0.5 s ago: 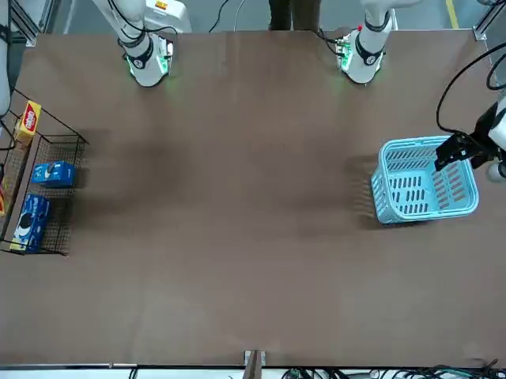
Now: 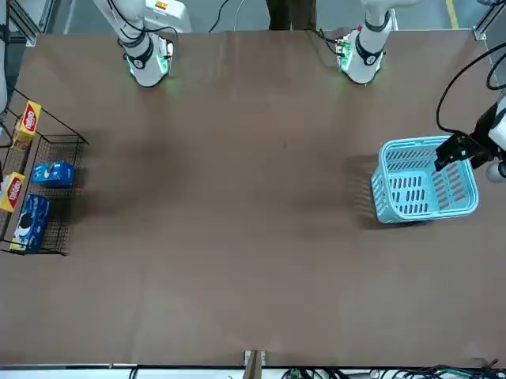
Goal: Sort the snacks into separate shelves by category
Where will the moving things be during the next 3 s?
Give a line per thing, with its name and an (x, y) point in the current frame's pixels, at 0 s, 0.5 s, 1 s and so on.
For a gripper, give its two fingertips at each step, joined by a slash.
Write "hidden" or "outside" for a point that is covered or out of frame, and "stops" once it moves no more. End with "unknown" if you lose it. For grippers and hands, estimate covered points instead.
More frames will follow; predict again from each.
left gripper: outside outside (31, 191)/(34, 183) (48, 183)/(51, 176) (65, 176)/(68, 168) (48, 141)/(51, 132) (51, 144)/(55, 135)

